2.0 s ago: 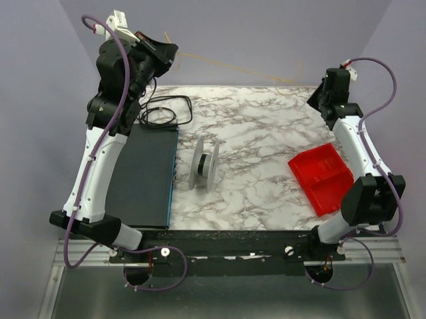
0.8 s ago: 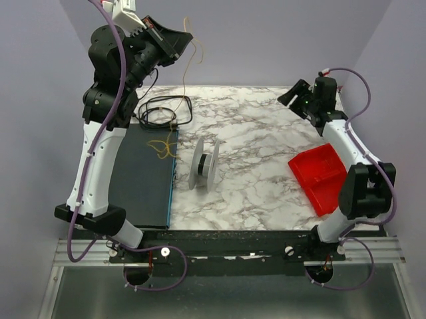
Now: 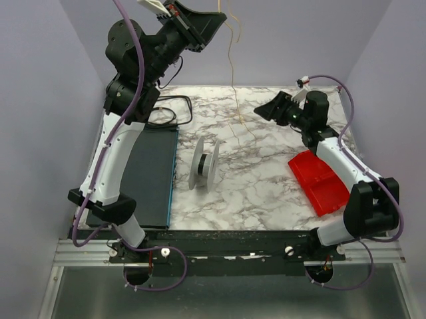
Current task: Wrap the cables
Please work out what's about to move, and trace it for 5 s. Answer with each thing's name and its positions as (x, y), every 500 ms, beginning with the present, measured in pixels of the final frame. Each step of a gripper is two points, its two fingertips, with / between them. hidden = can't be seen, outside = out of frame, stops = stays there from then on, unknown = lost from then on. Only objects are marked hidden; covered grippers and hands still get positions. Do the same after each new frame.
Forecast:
thin yellow cable: (234, 90) (238, 98) (240, 93) (238, 98) (239, 94) (240, 90) (243, 98) stops
robot's left gripper: (223, 13)/(223, 13) (242, 22)/(242, 22) (241, 20)/(241, 20) (243, 20)/(243, 20) (245, 21)/(245, 21) (248, 15)/(248, 15) (248, 17)/(248, 17) (246, 18)/(246, 18) (249, 19)/(249, 19) stops
robot's right gripper: (255, 110)/(265, 113) (245, 138)/(254, 139) (244, 143)/(254, 144) (243, 132)/(252, 137) (248, 150)/(260, 150) (246, 134)/(259, 137) (238, 143)/(250, 144) (245, 144)/(257, 146) (247, 137)/(262, 141) (258, 132)/(273, 138) (248, 152)/(262, 151)

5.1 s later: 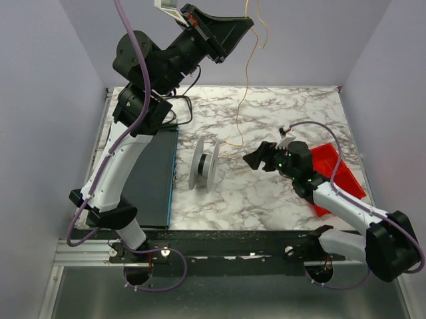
thin yellow cable: (244, 98) (245, 95) (230, 87) (213, 83) (236, 105) (257, 130) (250, 141) (243, 152) (237, 159) (237, 161) (234, 161)
robot's left gripper: (250, 19)/(250, 19) (250, 16)/(250, 16) (206, 3)/(206, 3) outside (245, 36)/(245, 36) (253, 87)/(253, 87) (240, 113)/(240, 113) (238, 111)/(238, 111) (237, 117)/(237, 117) (229, 120)/(239, 116) (207, 132)/(220, 133)
robot's right gripper: (245, 156)/(259, 155) (234, 149)/(248, 149) (275, 113)/(288, 123) (302, 106)/(314, 119) (299, 96)/(311, 109) (291, 98)/(300, 104) (250, 128)/(259, 126) (233, 133)/(244, 130) (234, 123)/(237, 122) (234, 126)/(234, 126) (228, 132)/(228, 132)

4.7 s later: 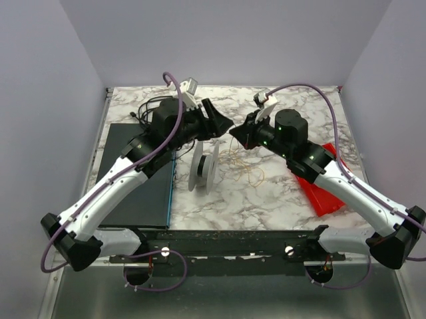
thin yellow cable: (238, 161) (231, 162) (227, 167) (225, 173) (222, 173) (222, 174) (222, 174) (223, 175) (223, 176) (225, 176) (231, 173)
robot's left gripper: (220, 124)/(232, 122) (190, 141)/(205, 142) (177, 161)/(193, 160) (180, 165)/(195, 165) (183, 170)/(198, 170) (186, 168)/(201, 167) (188, 165)/(202, 162) (191, 164)/(199, 162) (191, 164)/(199, 162) (192, 163)/(195, 162) (193, 164)/(193, 164)
robot's right gripper: (231, 130)/(231, 130) (220, 137)/(220, 137) (209, 141)/(209, 141) (204, 149)/(204, 149) (202, 150)/(202, 150) (202, 153)/(202, 153) (203, 153)/(203, 153) (204, 157)/(204, 157) (204, 159)/(204, 159) (205, 162)/(205, 162) (210, 148)/(210, 148)

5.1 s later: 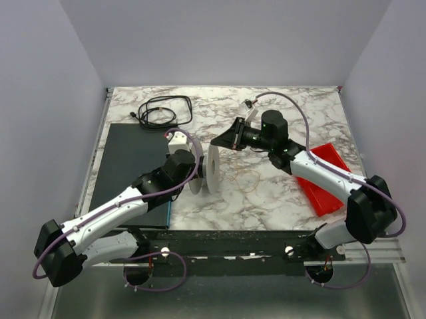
thin yellow cable: (232, 173) (233, 165) (231, 152) (220, 140) (211, 148) (206, 153) (206, 152) (207, 146) (215, 144) (229, 133) (230, 134)
grey spool with black hub: (204, 167) (204, 163) (201, 159) (200, 147) (204, 136) (208, 127) (212, 121) (208, 110) (203, 109) (210, 134) (215, 142)
robot's left gripper: (193, 163)/(193, 163) (197, 161)/(197, 161) (190, 148)/(190, 148) (189, 135)/(189, 135) (189, 126)/(189, 126) (194, 117)/(194, 117) (195, 109)/(195, 110) (194, 105)/(194, 105) (188, 93)/(188, 93) (200, 126)/(200, 126) (212, 138)/(212, 138)
robot's right gripper: (213, 141)/(213, 141) (222, 139)/(222, 139) (229, 141)/(233, 141) (223, 147)/(229, 147) (222, 139)/(232, 138) (235, 152)/(245, 151) (224, 158)/(234, 155) (221, 166)/(221, 166) (223, 163)/(223, 163) (245, 119)/(245, 119) (247, 114)/(247, 114)

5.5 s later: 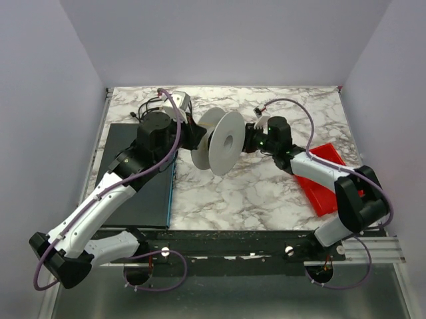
thin yellow cable: (226, 140) (220, 130) (217, 136) (222, 141) (226, 139) (222, 142) (222, 134) (220, 126) (215, 128) (216, 134) (214, 141)
grey spool with black hub: (218, 141) (216, 114) (204, 107) (211, 123) (215, 142) (213, 149) (221, 136) (219, 118) (207, 107) (207, 123) (209, 141)
robot's left gripper: (206, 129)/(206, 129) (199, 106)/(199, 106) (185, 94)/(185, 94) (201, 114)/(201, 114) (212, 130)/(212, 130) (209, 135)/(209, 135) (213, 126)/(213, 126) (202, 103)/(202, 103) (187, 93)/(187, 93) (202, 109)/(202, 109) (209, 129)/(209, 129)
robot's right gripper: (229, 142)/(231, 142) (212, 149)/(213, 148) (209, 169)/(209, 169) (225, 137)/(225, 137) (242, 124)/(243, 124) (246, 127)/(247, 126) (225, 143)/(226, 142) (210, 156)/(210, 156) (212, 164)/(212, 164) (219, 138)/(219, 138) (232, 132)/(232, 132)

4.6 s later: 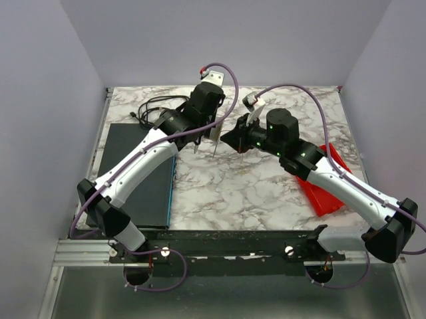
thin yellow cable: (216, 134) (213, 144) (211, 143) (212, 139) (212, 133) (216, 135) (222, 140) (223, 141) (221, 137) stops
grey spool with black hub: (208, 129) (209, 144) (210, 145) (212, 140) (212, 134) (216, 135) (222, 139) (223, 139) (221, 136) stops
robot's left gripper: (205, 113)/(205, 113) (209, 131)/(209, 131) (205, 130)/(205, 130) (202, 126)/(202, 126) (199, 121)/(199, 121) (202, 122)/(202, 122) (209, 121)/(209, 121) (220, 117)/(221, 117) (213, 116)/(213, 116) (214, 111)/(214, 111) (221, 121)/(222, 121)
robot's right gripper: (222, 137)/(222, 137) (234, 131)/(234, 131) (238, 136)/(238, 136) (228, 152)/(229, 152) (224, 156)/(224, 156) (223, 161)/(223, 161) (222, 166)/(222, 166) (224, 167)/(224, 167) (224, 163)/(224, 163) (225, 160)/(225, 160) (219, 164)/(219, 164)

